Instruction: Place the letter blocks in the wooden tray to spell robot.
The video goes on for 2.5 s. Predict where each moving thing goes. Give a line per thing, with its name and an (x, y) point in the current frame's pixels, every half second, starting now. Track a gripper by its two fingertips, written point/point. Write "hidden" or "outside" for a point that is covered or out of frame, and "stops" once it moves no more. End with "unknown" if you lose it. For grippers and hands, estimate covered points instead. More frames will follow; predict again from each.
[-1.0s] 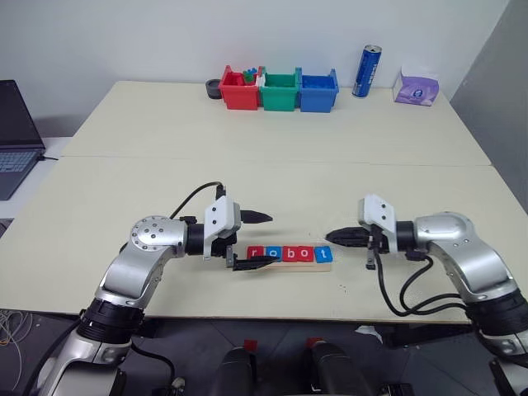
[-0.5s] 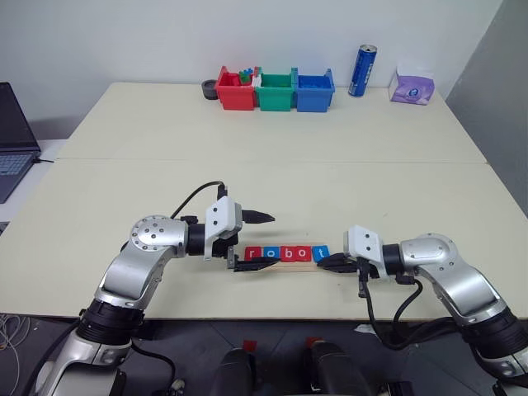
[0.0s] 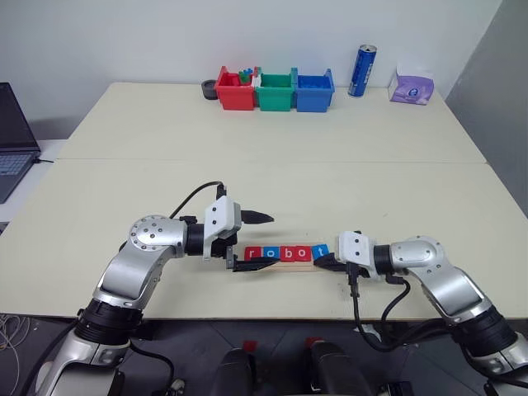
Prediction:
left gripper: (275, 219)/(280, 259) (274, 220)/(280, 260) (274, 220)/(280, 260) (261, 227)/(269, 265) (240, 238)/(250, 274) (218, 249)/(231, 282)
right gripper: (314, 262)/(314, 264) (312, 255)/(312, 258) (326, 249)/(327, 252) (328, 247)/(327, 258) (330, 245)/(327, 269) (332, 243)/(327, 280)

